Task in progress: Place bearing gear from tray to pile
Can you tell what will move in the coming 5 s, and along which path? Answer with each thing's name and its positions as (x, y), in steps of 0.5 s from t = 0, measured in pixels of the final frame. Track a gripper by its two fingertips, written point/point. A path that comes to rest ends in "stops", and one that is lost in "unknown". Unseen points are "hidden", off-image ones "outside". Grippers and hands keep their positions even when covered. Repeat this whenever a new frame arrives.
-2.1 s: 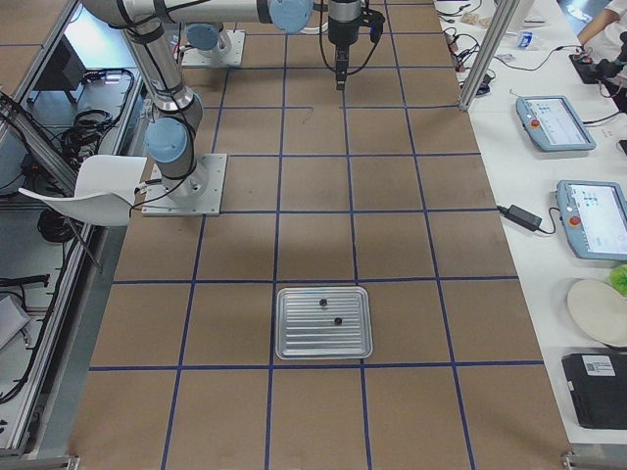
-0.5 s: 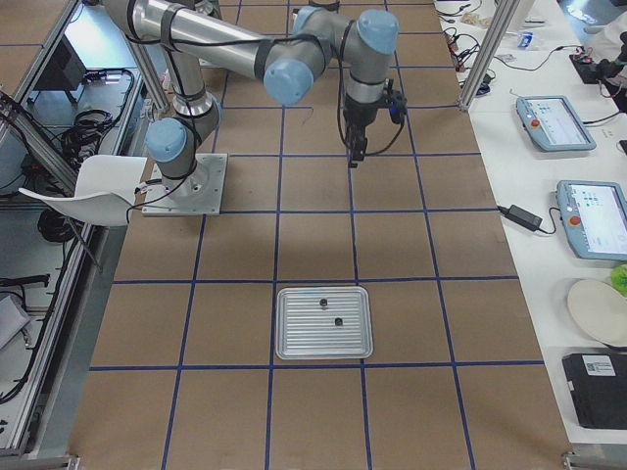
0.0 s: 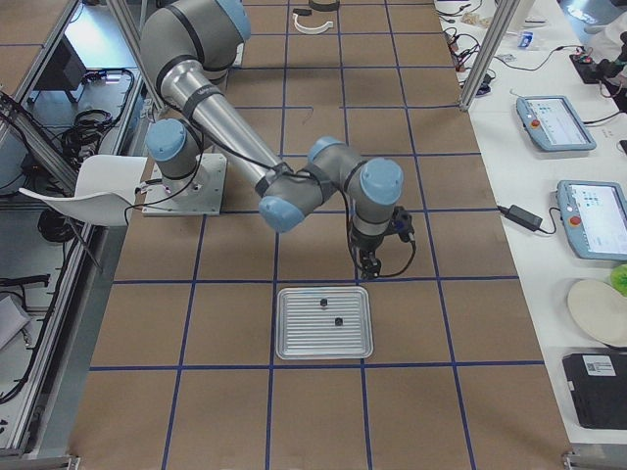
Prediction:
small black bearing gear: (338, 321) (338, 321) (338, 321) (338, 321) (338, 321) (338, 321) (342, 285) (351, 214) (359, 144) (358, 105) (346, 99)
robot's right gripper: (355, 247)/(365, 276) (342, 297)/(351, 325) (339, 303)/(347, 330) (338, 306)/(345, 331) (338, 308)/(344, 330) (337, 315)/(340, 325) (337, 312)/(339, 320) (357, 239)/(359, 246) (371, 135)/(371, 141) (360, 88)/(359, 93) (346, 86)/(344, 89)

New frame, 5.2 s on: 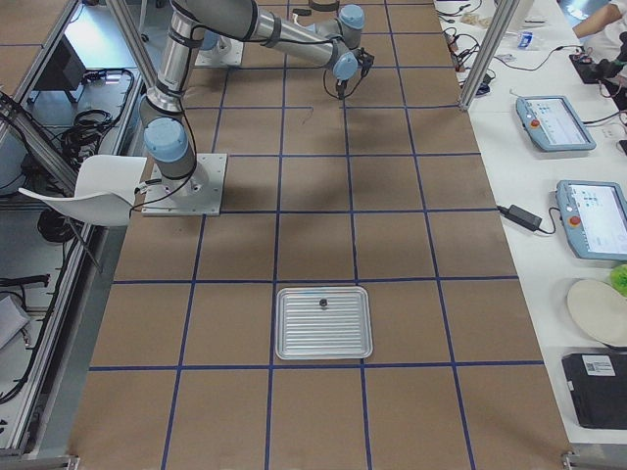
small black bearing gear: (341, 96) (341, 96) (341, 96) hidden hidden hidden (341, 96) (341, 96) (341, 96) (344, 73) (347, 43)
robot's left gripper: outside outside outside/(332, 6) (342, 24)/(341, 36) (348, 55)/(345, 68) (349, 75)/(346, 88) (348, 83)/(344, 96) (344, 86)/(341, 97) (344, 90)/(343, 94) (350, 82)/(349, 86) (361, 46)/(360, 50)
robot's right gripper: (343, 88)/(341, 93) (360, 84)/(355, 100) (371, 113)/(370, 133) (366, 178)/(371, 202) (335, 246)/(350, 273) (321, 288)/(345, 307) (322, 295)/(344, 311) (318, 293)/(336, 310) (313, 290)/(329, 306) (315, 294)/(332, 310) (315, 296)/(330, 310)

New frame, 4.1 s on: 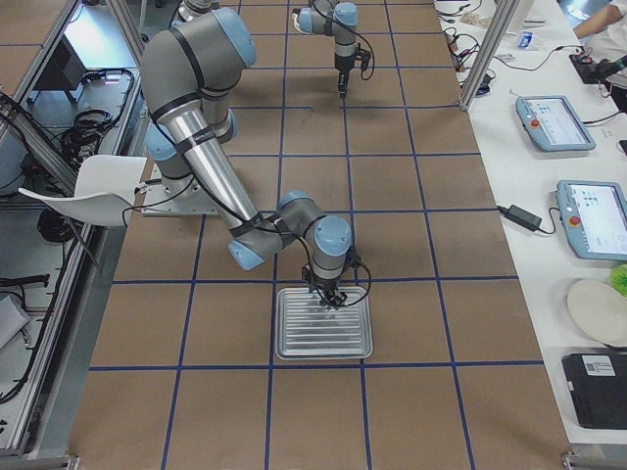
small black bearing gear: (341, 96) (344, 66) (348, 36) (352, 6) hidden hidden hidden hidden hidden hidden hidden
small black bearing gear: (323, 303) (323, 303) (323, 303) (323, 303) (334, 282) (350, 194) (345, 139) (334, 95) (328, 88) (327, 94) (327, 102)
robot's left gripper: (345, 89)/(344, 93) (353, 77)/(352, 80) (362, 35)/(361, 39) (354, 1)/(353, 5) outside outside (325, 2)/(324, 4) (322, 11)/(322, 13) (321, 15)/(320, 17) (322, 8)/(320, 15) outside/(342, 5)
robot's right gripper: (313, 291)/(330, 307) (315, 294)/(331, 310) (316, 297)/(328, 309) (319, 301)/(325, 307) (329, 283)/(334, 289) (351, 192)/(354, 198) (343, 115)/(344, 120) (335, 85)/(334, 90) (328, 81)/(327, 86) (337, 68)/(334, 83) (362, 50)/(359, 70)

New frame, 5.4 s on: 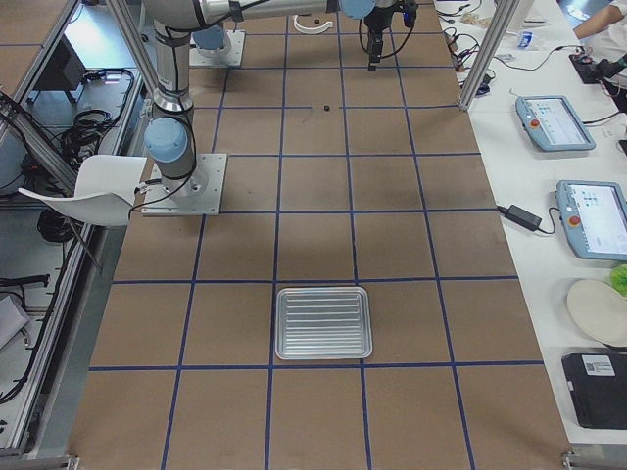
small black bearing gear: (326, 108) (326, 108) (326, 108) (326, 108) (326, 108) (326, 108) (326, 108) (332, 99) (341, 87) (348, 77) hidden
robot's left gripper: (357, 4)/(356, 15) (355, 42)/(354, 55) (345, 73)/(343, 86) (337, 89)/(333, 103) (331, 94)/(327, 107) (331, 96)/(328, 107) (331, 98)/(328, 107) (330, 101)/(329, 107) (335, 97)/(334, 101) (354, 59)/(353, 62) (359, 2)/(359, 5)
robot's right gripper: (370, 51)/(371, 70) (355, 60)/(357, 76) (358, 67)/(360, 82) (358, 60)/(356, 79) (357, 57)/(354, 75) (357, 57)/(354, 75) (356, 58)/(354, 76) (358, 59)/(356, 77) (360, 58)/(358, 77) (363, 58)/(361, 77) (365, 57)/(363, 75)

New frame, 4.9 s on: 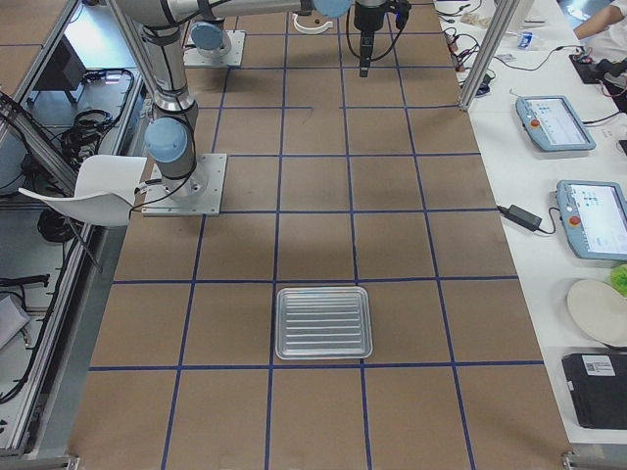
robot's left gripper: (360, 7)/(360, 10) outside outside (331, 3)/(331, 6) (326, 9)/(325, 12) (325, 11)/(324, 13) (324, 9)/(323, 12) (323, 9)/(322, 11) (322, 9)/(321, 13) outside/(325, 7) outside

